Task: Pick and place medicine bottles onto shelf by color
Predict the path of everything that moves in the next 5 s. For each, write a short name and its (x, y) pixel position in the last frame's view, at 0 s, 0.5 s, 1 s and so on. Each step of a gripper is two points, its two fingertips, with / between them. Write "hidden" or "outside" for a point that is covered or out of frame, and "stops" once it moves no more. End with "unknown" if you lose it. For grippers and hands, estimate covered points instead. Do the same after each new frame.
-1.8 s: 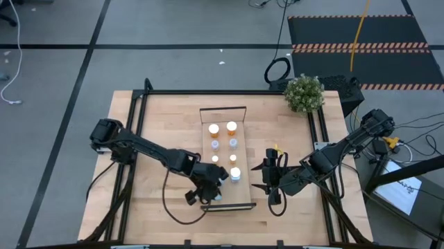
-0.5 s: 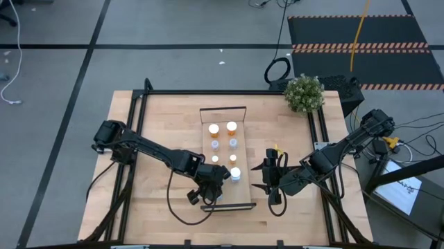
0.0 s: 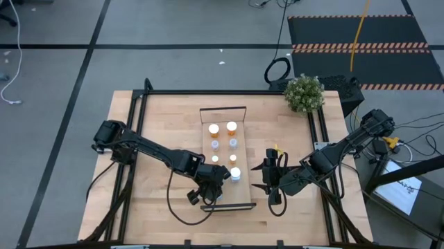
robot's left gripper: (221, 193)/(216, 197) (223, 191)/(214, 199) (222, 189)/(213, 198) (213, 171)/(207, 182) (192, 169)/(189, 176) (194, 169)/(193, 176) (194, 173)/(193, 180) (193, 182)/(191, 189) stops
robot's right gripper: (252, 184)/(252, 170) (252, 184)/(252, 170) (252, 184)/(252, 171) (252, 184)/(252, 171) (255, 183)/(255, 170) (265, 186)/(267, 174) (271, 189)/(274, 179) (274, 188)/(277, 178) (272, 191)/(275, 181) stops

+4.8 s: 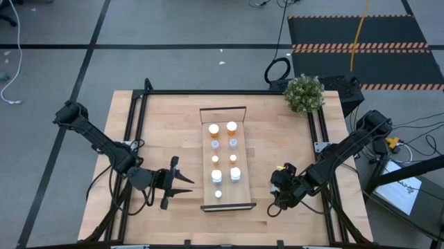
small blue bottle with white cap: (275, 188) (275, 188) (275, 188) (271, 187) (267, 185) (262, 183) (257, 181) (251, 184) (244, 187) (241, 188) hidden
robot's right gripper: (271, 193)/(274, 183) (273, 192)/(275, 185) (273, 192)/(274, 187) (270, 194)/(272, 189) (264, 192)/(265, 186) (260, 186)/(260, 179) (256, 184)/(256, 177) (253, 185)/(252, 179) (243, 190)/(243, 183) (239, 191)/(239, 185) (240, 189)/(238, 183)

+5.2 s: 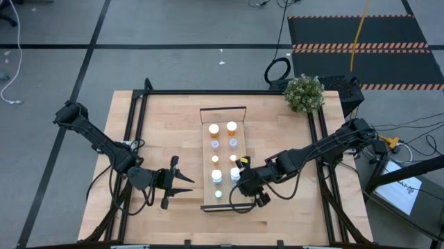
robot's right gripper: (240, 189)/(238, 183) (239, 193)/(236, 188) (242, 196)/(238, 191) (241, 197)/(236, 192) (241, 196)/(236, 192) (240, 196)/(236, 191) (239, 194)/(235, 189) stops

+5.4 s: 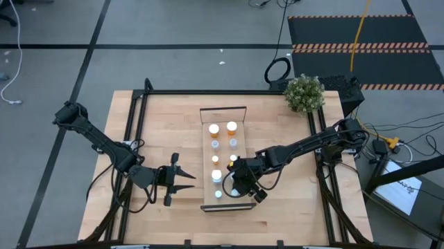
robot's left gripper: (196, 179)/(195, 186) (196, 179)/(195, 186) (196, 179)/(195, 186) (196, 179)/(195, 186) (196, 178)/(195, 186) (193, 161)/(193, 169) (190, 158)/(190, 159) (189, 154)/(189, 154) (185, 154)/(185, 155) (180, 153)/(180, 153) (179, 152)/(178, 153)
robot's right gripper: (238, 196)/(233, 189) (239, 196)/(234, 190) (239, 195)/(234, 188) (242, 188)/(237, 180) (256, 180)/(253, 171) (264, 168)/(264, 166) (269, 158)/(269, 158) (272, 162)/(272, 162) (275, 164)/(275, 164) (277, 163)/(277, 163) (279, 165)/(279, 165)

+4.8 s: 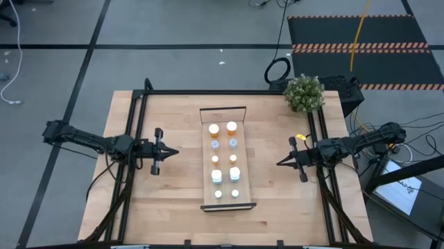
robot's right gripper: (277, 164)/(277, 164) (282, 164)/(282, 164) (281, 164)/(281, 164) (279, 157)/(279, 157) stops

